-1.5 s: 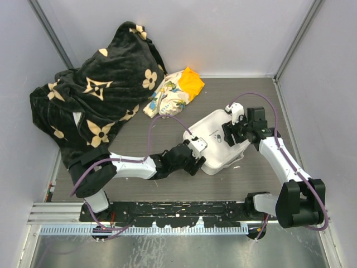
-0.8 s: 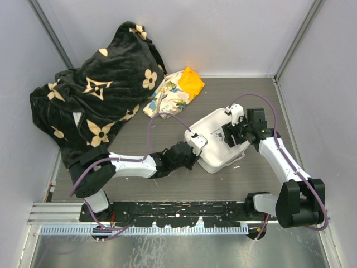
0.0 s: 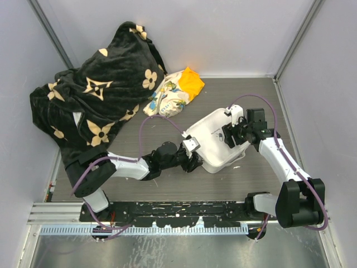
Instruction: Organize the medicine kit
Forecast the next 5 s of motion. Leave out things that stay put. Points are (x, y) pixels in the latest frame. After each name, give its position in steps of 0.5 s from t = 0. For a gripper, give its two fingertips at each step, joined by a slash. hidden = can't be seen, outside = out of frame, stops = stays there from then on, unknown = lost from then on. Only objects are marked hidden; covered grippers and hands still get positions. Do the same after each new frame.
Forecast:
left gripper: (202, 162)/(200, 157) (204, 163)/(201, 157) (205, 164)/(202, 158) (206, 165)/(203, 158) (207, 166)/(204, 159) (208, 166)/(205, 159) (208, 165)/(205, 160) (207, 164)/(205, 160) (206, 164)/(204, 159) (204, 163)/(203, 160) (195, 158)/(194, 156)

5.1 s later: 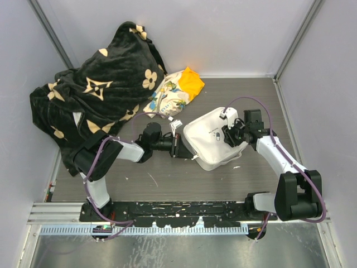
left gripper: (194, 157)/(193, 155) (196, 161)/(194, 154) (197, 165)/(194, 153) (199, 162)/(193, 149) (200, 158)/(193, 145) (202, 153)/(192, 142) (204, 153)/(191, 139) (204, 156)/(193, 141) (202, 157)/(195, 147) (201, 159)/(197, 153) (194, 144)/(190, 132)

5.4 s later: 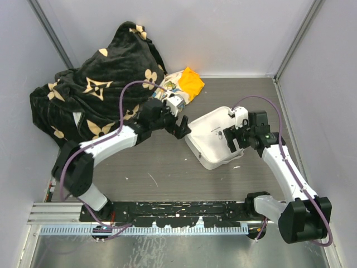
white medicine kit case: (215, 138) (212, 138) (210, 138) (208, 137) (204, 137) (201, 136) (198, 135) (195, 135) (192, 134) stops
left gripper: (190, 132)/(185, 117) (190, 145)/(185, 126) (190, 157)/(185, 134) (191, 159)/(186, 137) (192, 159)/(188, 138) (193, 159)/(190, 140) (194, 159)/(191, 142) stops
right gripper: (233, 152)/(225, 131) (222, 134)/(222, 122) (212, 116)/(220, 113) (212, 118)/(220, 115) (213, 123)/(220, 120) (214, 129)/(220, 124) (215, 135)/(220, 129) (217, 141)/(221, 134) (218, 147)/(221, 138) (217, 149)/(220, 142) (217, 150)/(218, 144)

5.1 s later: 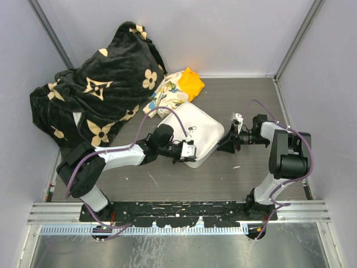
left gripper: (195, 161)/(193, 143) (195, 161)/(193, 143) (195, 161)/(193, 143) (195, 161)/(193, 143) (195, 161)/(193, 143) (195, 161)/(193, 143) (195, 161)/(193, 143) (195, 161)/(193, 143) (195, 161)/(193, 143) (197, 161)/(195, 141) (203, 158)/(201, 139)
right gripper: (216, 150)/(218, 144) (218, 146)/(221, 140) (219, 145)/(223, 137) (216, 151)/(218, 143) (215, 149)/(218, 142) (215, 147)/(218, 141) (215, 147)/(218, 141) (215, 146)/(217, 142) (216, 145)/(217, 143) (216, 146)/(218, 143) (216, 148)/(217, 146)

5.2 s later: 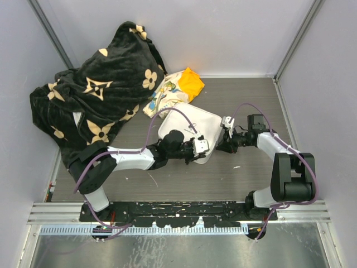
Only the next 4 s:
white medicine kit case: (190, 133) (190, 130) (190, 129) (193, 128) stops
left gripper: (205, 156)/(202, 138) (207, 151)/(204, 133) (208, 150)/(203, 126) (189, 150)/(188, 123) (193, 146)/(193, 130) (196, 145)/(196, 132) (194, 148)/(191, 129) (174, 145)/(172, 120) (147, 132)/(153, 116)
right gripper: (215, 149)/(217, 146) (214, 150)/(215, 148) (213, 152)/(214, 150) (215, 151)/(216, 149) (219, 150)/(220, 149) (218, 151)/(219, 149) (219, 148)/(220, 141) (225, 138)/(225, 121) (231, 129)/(229, 112)

